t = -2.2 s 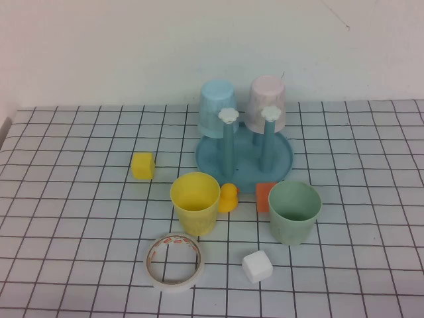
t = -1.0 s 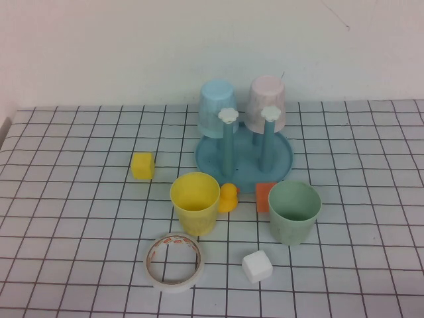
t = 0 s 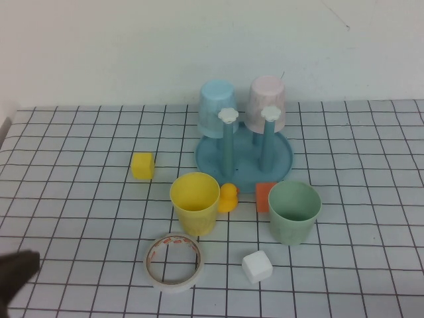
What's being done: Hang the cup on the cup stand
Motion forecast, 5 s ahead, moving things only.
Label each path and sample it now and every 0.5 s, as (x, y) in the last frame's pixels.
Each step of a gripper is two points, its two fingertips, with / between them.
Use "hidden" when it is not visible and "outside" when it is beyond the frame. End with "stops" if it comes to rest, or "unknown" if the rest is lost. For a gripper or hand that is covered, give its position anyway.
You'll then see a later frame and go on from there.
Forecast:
yellow cup: (195, 203) (195, 203) (195, 203) (195, 203) (195, 203) (192, 169) (188, 135) (140, 133) (106, 119) (109, 120) (122, 120)
robot's left gripper: (28, 260)/(28, 260) (37, 205)/(37, 205) (110, 177)/(115, 180) (154, 162)/(184, 174) (175, 196)/(195, 202) (190, 181)/(191, 182) (184, 115)/(185, 115) (129, 123)/(131, 124) (68, 100)/(70, 100) (88, 94)/(90, 95) (102, 86)/(104, 87)

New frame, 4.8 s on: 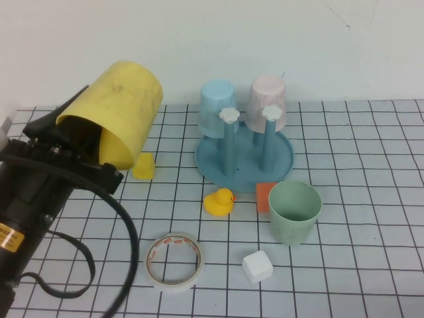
yellow cup: (113, 114) (134, 129) (134, 125) (138, 125) (148, 121) (164, 103) (175, 93) (177, 94) (178, 96) stops
robot's left gripper: (96, 90)/(98, 90) (119, 108)/(121, 108) (118, 103)/(119, 103) (123, 105)/(125, 105) (126, 105)/(127, 106) (144, 54)/(146, 55) (156, 60)/(158, 61) (155, 59)/(157, 60) (166, 67)/(168, 68) (165, 63)/(167, 64) (164, 62)/(167, 64)
robot's right gripper: outside outside outside (417, 195)/(417, 195) outside (298, 142)/(303, 156) (182, 67)/(207, 107) (195, 43)/(221, 86) (176, 43)/(202, 88) (163, 51)/(185, 89) (163, 51)/(185, 88)

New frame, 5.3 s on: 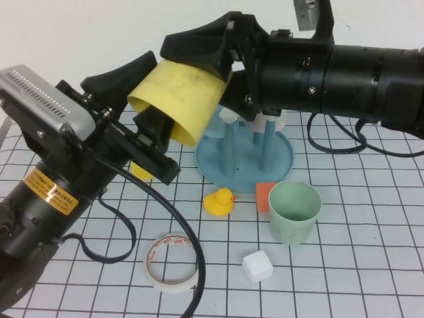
yellow cup: (181, 97) (229, 38) (235, 49) (228, 64) (222, 76) (222, 76) (219, 77) (214, 82) (220, 79) (227, 80) (225, 89)
robot's left gripper: (155, 58)/(185, 76) (169, 100)/(197, 125) (84, 169)/(85, 170) (129, 227)/(129, 227) (109, 260)/(109, 260) (35, 271)/(35, 271) (23, 271)/(23, 271) (50, 291)/(50, 291) outside outside outside
robot's right gripper: (167, 49)/(191, 81) outside (199, 35)/(235, 9) (182, 89)/(209, 60) (190, 69)/(221, 48) (190, 69)/(222, 48) (188, 69)/(219, 49) (185, 64)/(219, 52) (207, 60)/(243, 58) (204, 51)/(239, 40) (204, 70)/(237, 62)

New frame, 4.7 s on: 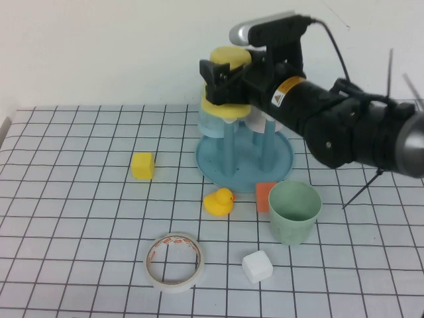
yellow cup: (228, 83) (224, 94) (223, 105) (225, 117) (226, 132) (228, 132) stops
robot's right gripper: (206, 66)/(240, 58) (205, 74)/(238, 64) (201, 94)/(232, 80) (204, 93)/(240, 84) (204, 57)/(241, 47) (345, 77)/(345, 77) outside outside outside outside outside

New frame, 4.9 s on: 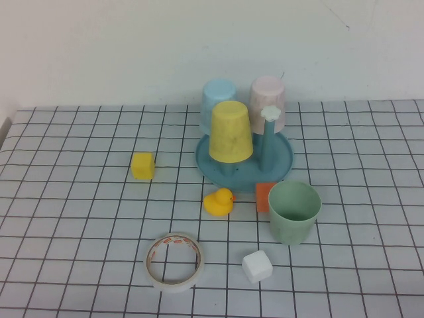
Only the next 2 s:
robot's left gripper: outside outside outside (19, 299)/(19, 299) outside

